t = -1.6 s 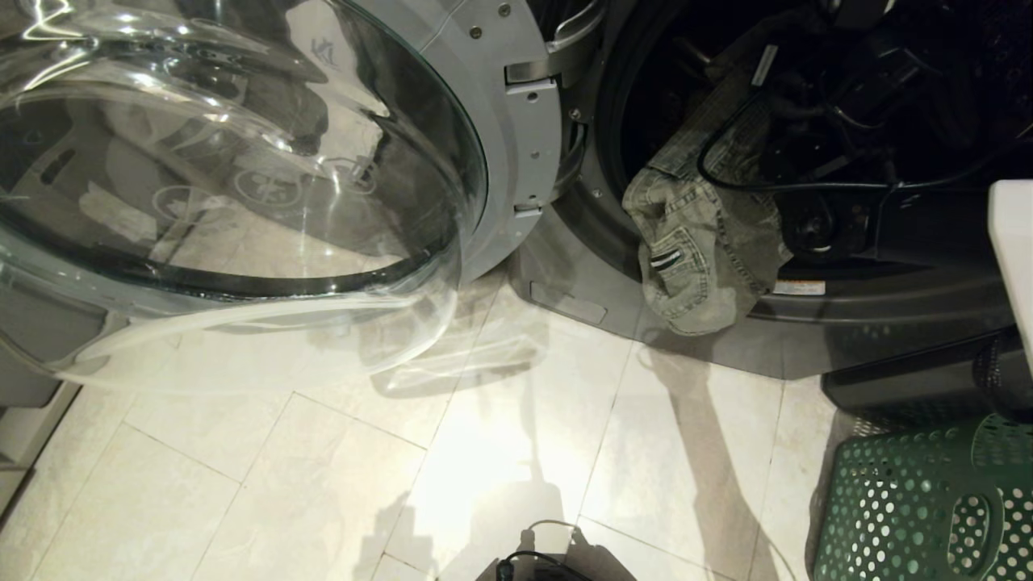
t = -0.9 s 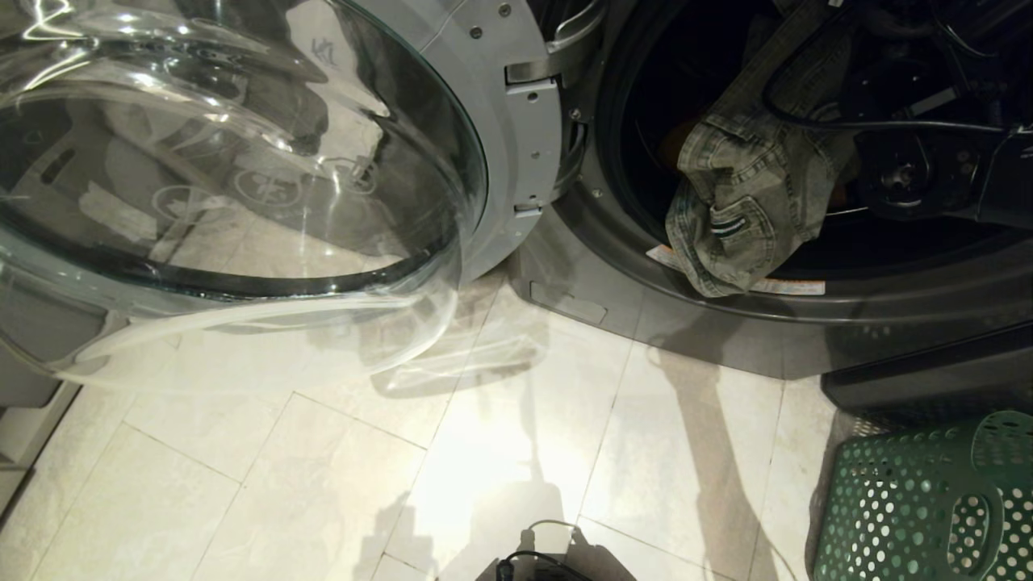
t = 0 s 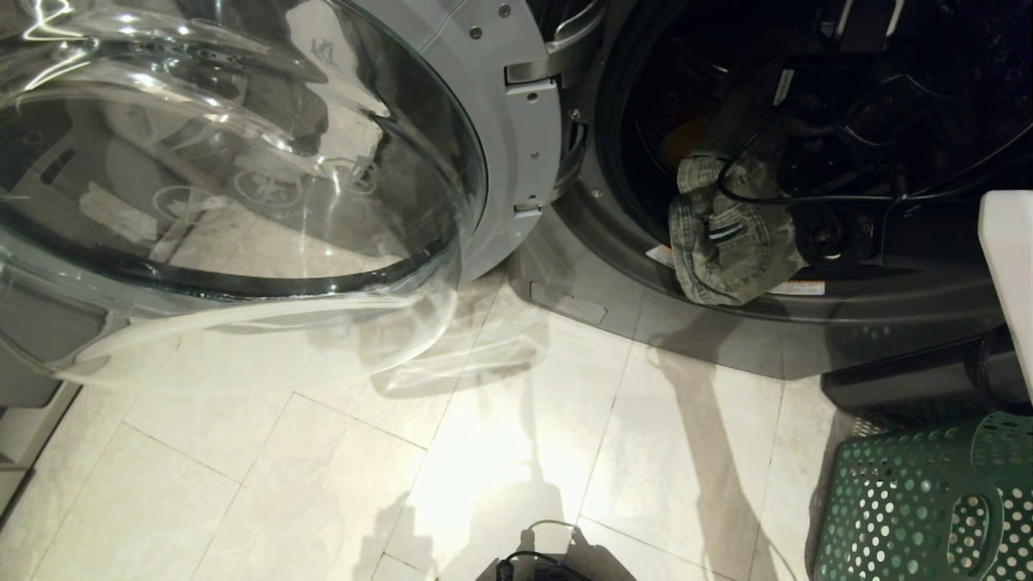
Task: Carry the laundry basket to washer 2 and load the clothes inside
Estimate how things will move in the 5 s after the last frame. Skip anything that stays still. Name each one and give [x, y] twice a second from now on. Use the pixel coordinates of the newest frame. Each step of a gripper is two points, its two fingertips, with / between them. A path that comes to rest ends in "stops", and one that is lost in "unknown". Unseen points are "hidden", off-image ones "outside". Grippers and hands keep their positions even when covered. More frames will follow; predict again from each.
grey-green garment: [736, 199] [737, 199] [738, 199] [739, 199] [738, 199] [737, 194] [741, 172] [746, 149] [743, 134] [742, 138] [744, 147]
robot's right gripper: [822, 43]/[874, 49] [808, 11]/[898, 16] [741, 116]/[841, 107] [755, 209]/[832, 202] [774, 225]/[778, 225] [743, 269]/[747, 268] [709, 270]/[712, 270] [745, 191]/[748, 191] [774, 134]/[777, 134] [806, 115]/[809, 115] [856, 44]/[860, 45]

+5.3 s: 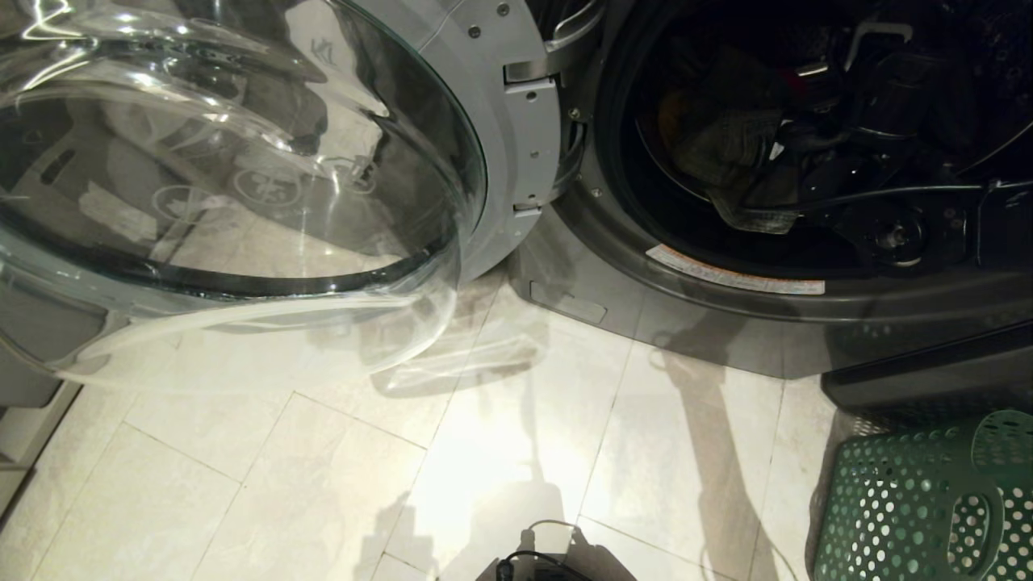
grey-green garment: [741, 145] [742, 145] [743, 144] [744, 142] [743, 136] [742, 127] [747, 121] [755, 114] [755, 121] [755, 128] [755, 132]
robot's right gripper: [827, 121]/[831, 121] [818, 188]/[822, 189] [817, 228]/[821, 228] [788, 257]/[791, 258] [766, 232]/[769, 233] [783, 194]/[786, 195] [809, 180]/[812, 181] [815, 133]/[817, 135] [799, 178]/[802, 179] [832, 324]/[837, 324] outside

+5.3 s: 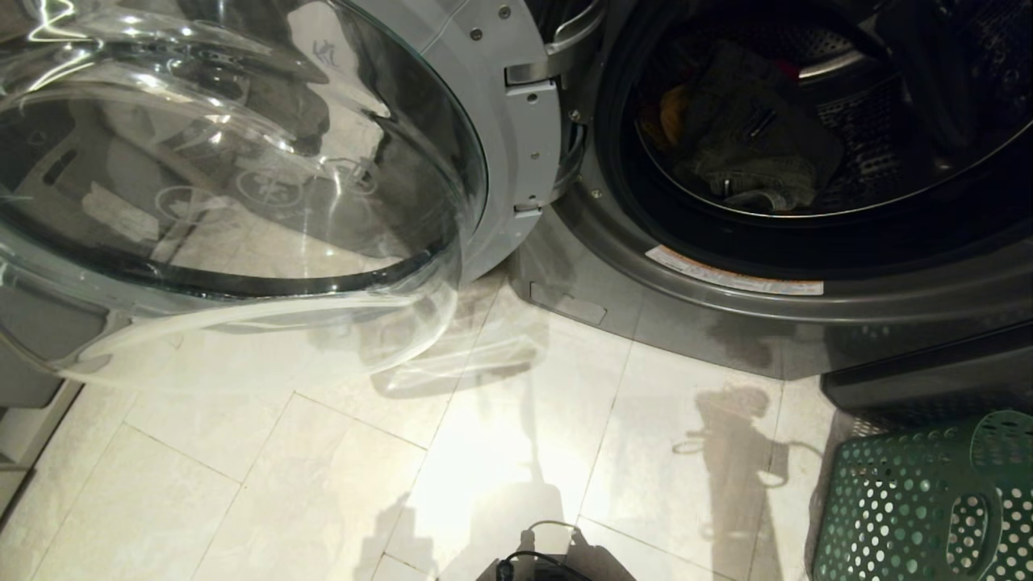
grey-green garment: [755, 132] [755, 132] [755, 132] [755, 132] [755, 132] [753, 137] [739, 161] [726, 184] [712, 212] [697, 245] [684, 274]
round glass washer door: [250, 137] [250, 137] [250, 137] [250, 137] [250, 137] [252, 140] [261, 156] [269, 171] [287, 194] [320, 227] [347, 256]

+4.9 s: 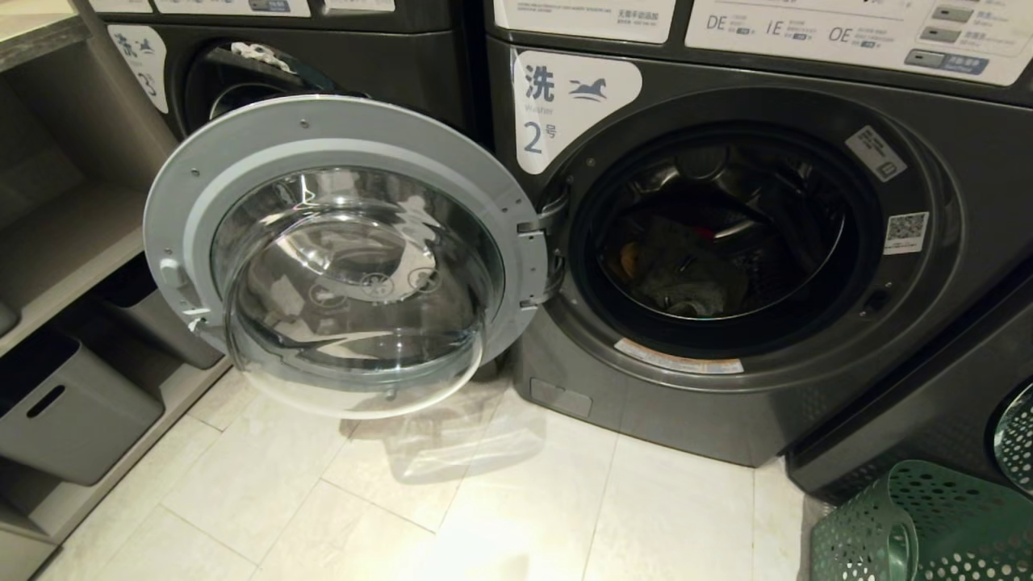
grey-green garment: [686, 270] [679, 285] [671, 300] stops
round glass washer door: [344, 252] [357, 269] [370, 286] stops
robot's left gripper: outside outside outside outside outside outside [59, 121]/[62, 120] [90, 161]/[93, 160] [165, 186]/[166, 185] [219, 213]/[220, 212] [224, 222]/[225, 221]

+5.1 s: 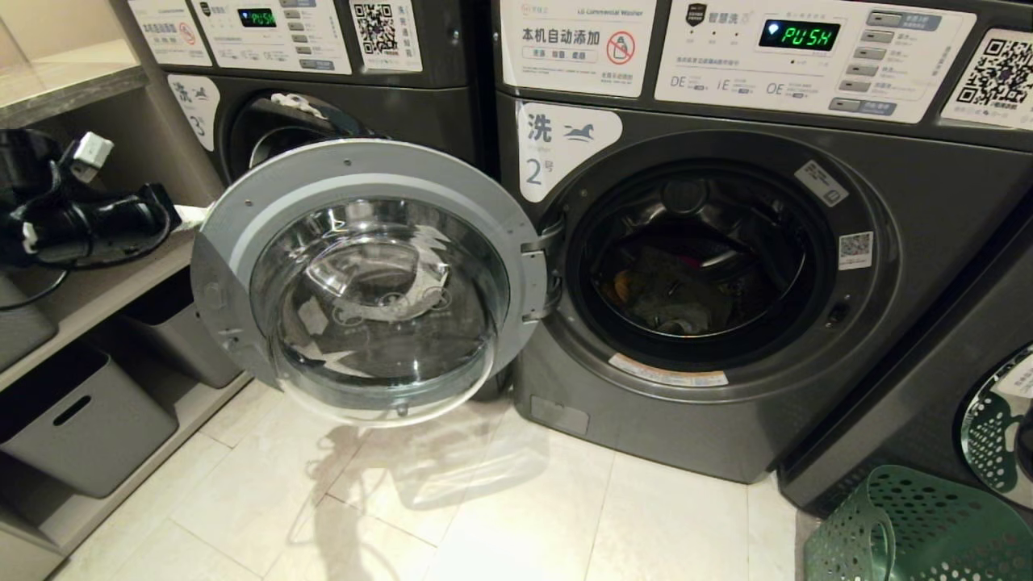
round glass washer door: [370, 281] [371, 300] [373, 318] [380, 337] [471, 356] [561, 376] [635, 373] [685, 339] [715, 312] [716, 296] [717, 282]
robot's left gripper: [222, 220]/[223, 219] [211, 223]/[212, 222] [215, 261]/[216, 260] [237, 293]/[238, 291] [310, 343]/[311, 342] [455, 319]/[457, 319] [433, 293]/[435, 292] [395, 288]/[397, 287] [268, 218]/[270, 217] [226, 204]/[229, 203] [209, 217]/[211, 216]
robot's right gripper: outside outside outside outside outside outside outside outside [925, 497]/[928, 497] [810, 419]/[813, 419] [813, 383]/[816, 384]

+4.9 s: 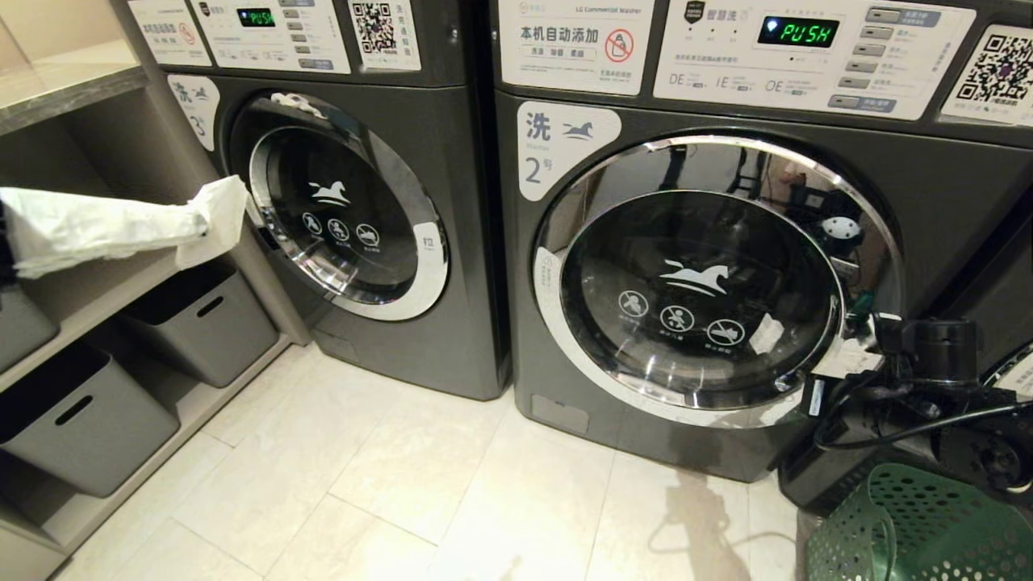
round glass washer door: [717, 282] [719, 286] [720, 292] [719, 289] [717, 280] [715, 271] [714, 269] [713, 268] [711, 265] stops
robot's left gripper: [212, 218]/[214, 217] [203, 219]/[205, 218] [187, 247]/[189, 246] [162, 246]/[164, 245] [138, 239]/[139, 238] [143, 240]/[145, 238] [150, 244]/[152, 242] [150, 244]/[152, 243] [147, 245]/[148, 243] [140, 245]/[142, 244] [153, 263]/[155, 262]
robot's right gripper: [808, 387]/[811, 387] [863, 385]/[866, 385] [880, 368]/[883, 368] [866, 370]/[869, 371] [848, 363]/[851, 363] [851, 343]/[854, 343] [846, 340]/[849, 340] [840, 333]/[842, 333] [837, 328]/[839, 328] [835, 321]/[837, 322] [836, 316]/[838, 316]

